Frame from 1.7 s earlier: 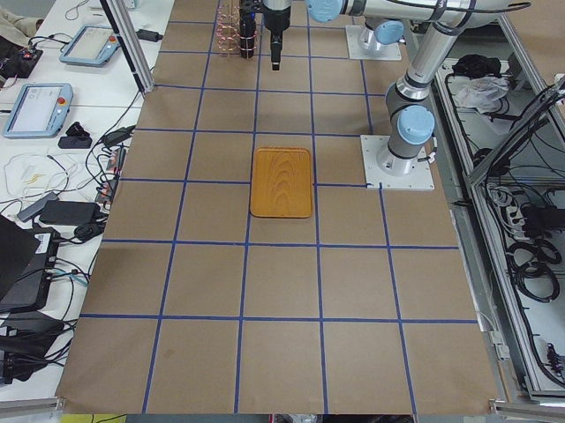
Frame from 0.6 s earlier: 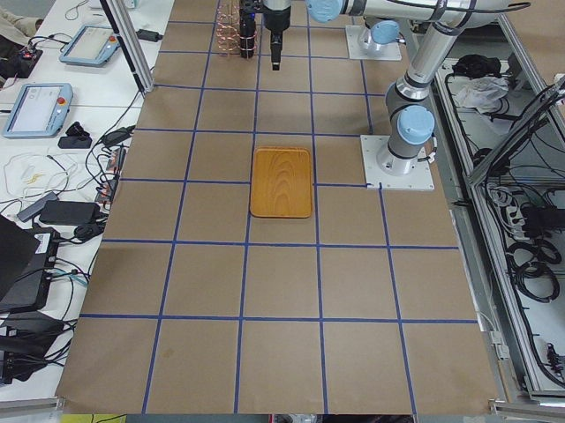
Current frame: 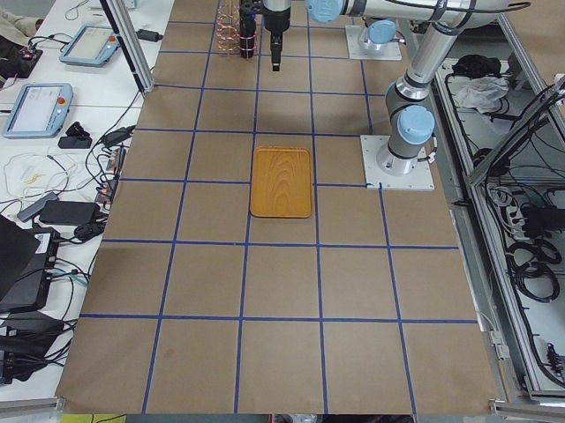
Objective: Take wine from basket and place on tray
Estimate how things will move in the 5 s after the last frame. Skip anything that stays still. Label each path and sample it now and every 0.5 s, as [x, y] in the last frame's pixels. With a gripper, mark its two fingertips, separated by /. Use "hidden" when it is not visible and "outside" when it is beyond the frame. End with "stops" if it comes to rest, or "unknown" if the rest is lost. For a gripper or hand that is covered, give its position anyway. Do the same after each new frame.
dark wine bottle: [248, 24] [248, 24] [248, 24] [248, 24] [248, 24] [248, 24] [248, 24] [247, 12] [271, 16] [288, 36] [285, 62]
left gripper: [275, 71]/[275, 64] [276, 71]/[276, 65] [276, 72]/[276, 65] [276, 72]/[276, 66] [276, 72]/[276, 66] [276, 72]/[276, 66] [276, 72]/[276, 66] [276, 72]/[276, 66] [276, 73]/[276, 67] [274, 77]/[274, 71] [272, 83]/[272, 76]

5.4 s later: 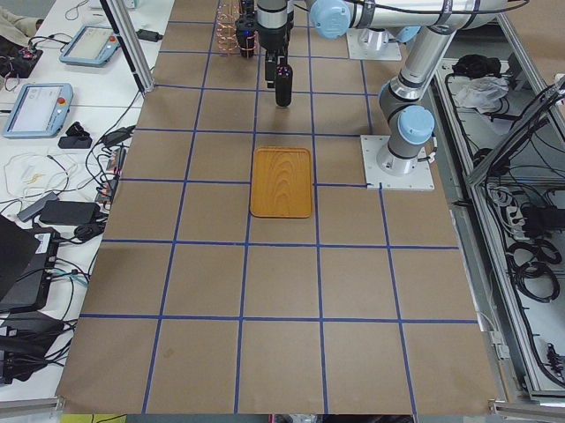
dark wine bottle: [283, 82] [282, 87] [282, 91] [282, 91] [282, 91] [282, 91] [282, 91] [282, 91] [282, 90] [279, 90] [269, 93]
left gripper: [270, 87]/[270, 80] [270, 87]/[270, 80] [270, 86]/[271, 79] [272, 83]/[272, 75] [273, 78]/[274, 71] [276, 73]/[277, 66] [279, 68]/[279, 62] [279, 66]/[281, 60] [279, 66]/[281, 61] [278, 64]/[279, 61] [268, 64]/[270, 60]

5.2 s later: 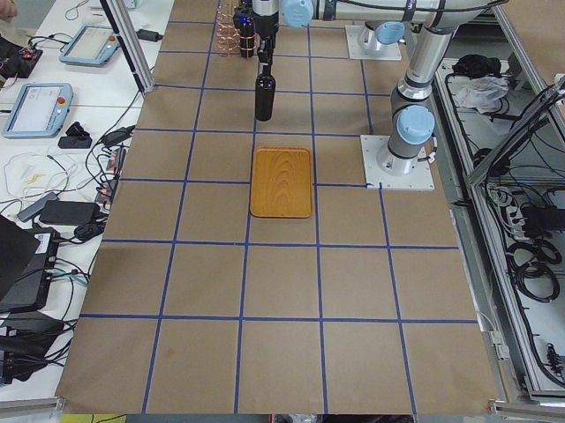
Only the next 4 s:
dark wine bottle: [264, 94] [270, 114] [276, 134] [283, 154] [284, 158] [284, 161] stops
left gripper: [263, 63]/[265, 60] [268, 86]/[270, 81] [273, 108]/[275, 103] [278, 130]/[280, 124] [278, 136]/[280, 130] [277, 140]/[279, 133] [276, 143]/[278, 135] [276, 118]/[277, 111] [276, 93]/[276, 86]

